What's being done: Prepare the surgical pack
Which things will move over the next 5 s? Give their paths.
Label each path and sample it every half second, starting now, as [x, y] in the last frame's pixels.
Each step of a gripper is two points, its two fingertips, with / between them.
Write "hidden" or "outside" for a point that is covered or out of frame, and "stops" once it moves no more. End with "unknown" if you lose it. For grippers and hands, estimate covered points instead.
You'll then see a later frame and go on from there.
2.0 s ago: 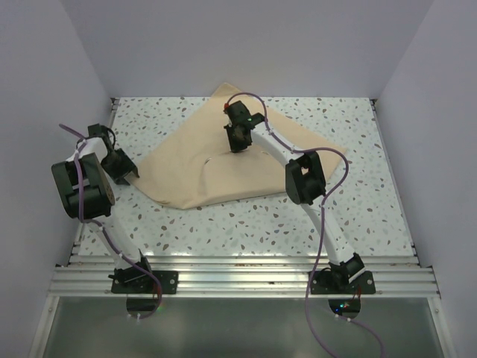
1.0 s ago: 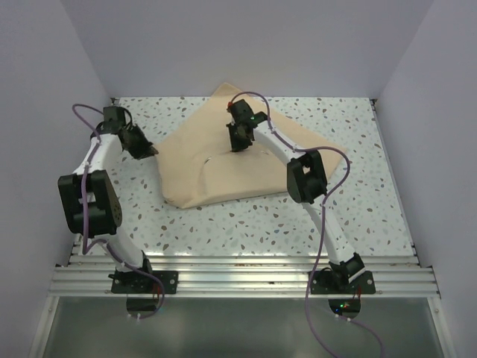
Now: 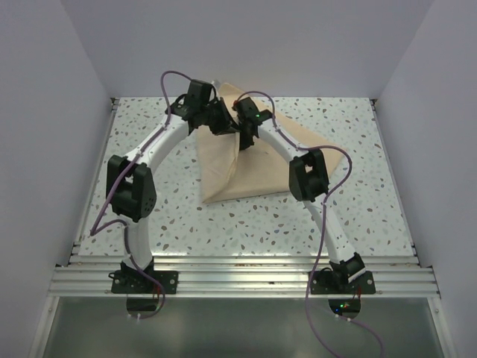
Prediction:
beige surgical wrap cloth: [257, 150] [259, 150] [260, 150] [263, 150] [267, 149] stops
robot's left gripper: [240, 130]/[240, 130] [245, 130]/[245, 130] [252, 136]/[252, 136] [260, 142]/[260, 142] [264, 142]/[264, 142] [267, 145]/[267, 145] [262, 145]/[270, 142] [246, 156]/[246, 156] [258, 152]/[258, 152] [264, 154]/[264, 154] [264, 155]/[264, 155]
robot's right gripper: [234, 152]/[234, 152] [233, 152]/[234, 152] [233, 151]/[235, 151] [239, 143]/[246, 147] [246, 137]/[258, 143] [268, 130]/[281, 137] [274, 130]/[289, 137] [270, 133]/[275, 135] [282, 146]/[284, 147] [300, 182]/[300, 182] [291, 187]/[291, 187]

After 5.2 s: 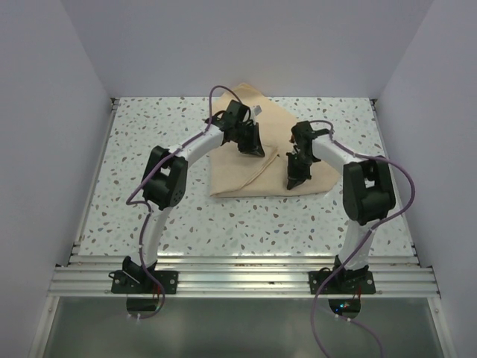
beige surgical wrap cloth: [268, 149] [267, 149] [268, 150] [268, 150] [268, 150] [268, 150] [268, 150] [268, 150] [268, 150] [268, 150] [258, 146]
robot's right gripper: [289, 188]/[289, 188] [288, 187]/[288, 187] [296, 189]/[296, 189] [300, 191]/[300, 191] [311, 194]/[311, 194] [307, 185]/[307, 185] [292, 189]/[292, 189] [327, 158]/[339, 165] [348, 159]/[360, 169] [345, 155]/[350, 159] [317, 140]/[317, 140]

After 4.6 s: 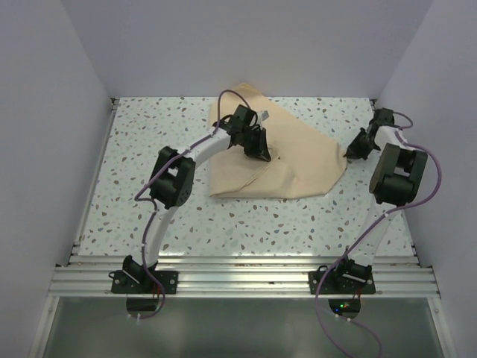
beige surgical wrap cloth: [268, 150] [254, 145] [248, 144] [246, 145] stops
robot's left gripper: [269, 159]/[270, 159] [270, 159]/[271, 159] [258, 153]/[259, 153] [195, 164]/[198, 163] [209, 171]/[211, 171] [211, 172]/[213, 171] [210, 173]/[212, 172] [200, 170]/[205, 169] [214, 149]/[214, 149] [221, 159]/[221, 159] [221, 160]/[221, 160]
robot's right gripper: [344, 157]/[344, 157] [293, 110]/[293, 110] [272, 103]/[272, 103] [252, 113]/[252, 113] [223, 132]/[223, 132] [213, 144]/[213, 144] [211, 155]/[211, 155] [202, 152]/[216, 153] [248, 152]/[248, 152] [243, 191]/[243, 191] [257, 183]/[257, 183]

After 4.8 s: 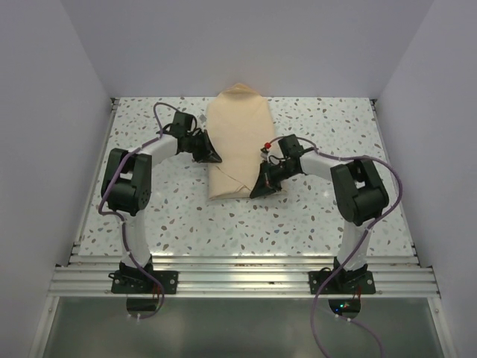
robot's left gripper: [221, 160]/[221, 160] [221, 160]/[221, 160] [218, 159]/[218, 159] [217, 136]/[217, 136] [218, 143]/[218, 143] [220, 133]/[220, 132] [219, 139]/[219, 139] [212, 121]/[212, 120] [210, 121]/[211, 120] [197, 116]/[203, 109] [206, 117]/[212, 110]
robot's right gripper: [251, 196]/[251, 196] [266, 178]/[266, 178] [271, 168]/[271, 168] [260, 134]/[260, 134] [261, 141]/[261, 141] [264, 127]/[264, 127] [264, 136]/[264, 136] [261, 116]/[261, 116] [260, 116]/[260, 116] [265, 111]/[270, 116] [266, 106]/[275, 113]

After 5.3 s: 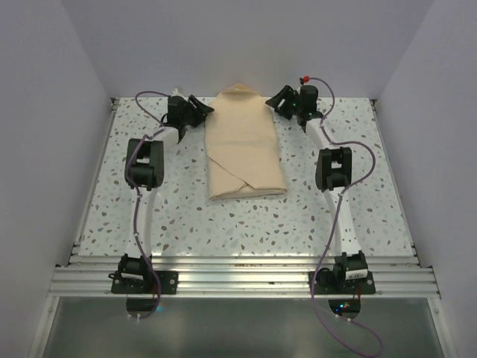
beige surgical wrap cloth: [243, 145] [243, 145] [243, 145] [243, 150] [244, 157] [245, 164] [246, 170] [246, 175] stops
robot's left gripper: [207, 116]/[213, 110] [208, 114]/[213, 109] [211, 113]/[211, 113] [210, 108]/[210, 108] [210, 121]/[210, 121] [211, 135]/[211, 135] [211, 156]/[211, 156] [213, 170]/[213, 170] stops
robot's right gripper: [266, 104]/[274, 110] [258, 106]/[265, 110] [262, 109]/[262, 109] [262, 105]/[262, 105] [265, 114]/[265, 114] [269, 135]/[269, 135] [272, 154]/[272, 154] [273, 171]/[280, 174] [260, 120]/[276, 124] [243, 140]/[253, 145] [242, 141]/[242, 141]

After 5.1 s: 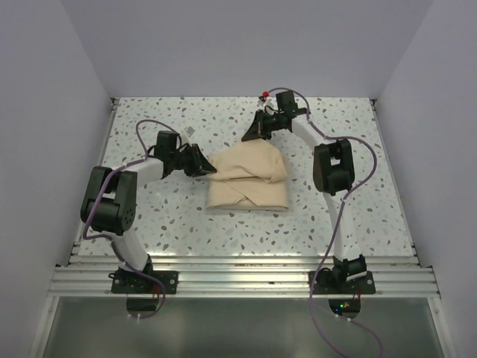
beige surgical wrap cloth: [248, 177] [248, 180] [248, 184] [250, 191] [250, 195] [250, 195] [250, 195] [249, 194] [242, 190] [236, 186] [236, 186]
robot's left gripper: [214, 172]/[216, 171] [198, 171]/[204, 168] [189, 180]/[196, 176] [193, 182]/[200, 179] [207, 176]/[211, 174] [215, 187]/[215, 187] [205, 192]/[206, 192] [196, 175]/[198, 175] [192, 180]/[199, 180] [206, 184]/[218, 188] [220, 203]/[232, 212]
robot's right gripper: [242, 141]/[242, 141] [240, 156]/[240, 156] [248, 216]/[248, 216] [241, 233]/[246, 232] [256, 196]/[265, 196] [284, 210]/[284, 210] [289, 208]/[289, 208] [302, 199]/[303, 199] [277, 171]/[277, 171] [257, 143]/[266, 148] [294, 183]/[315, 193]

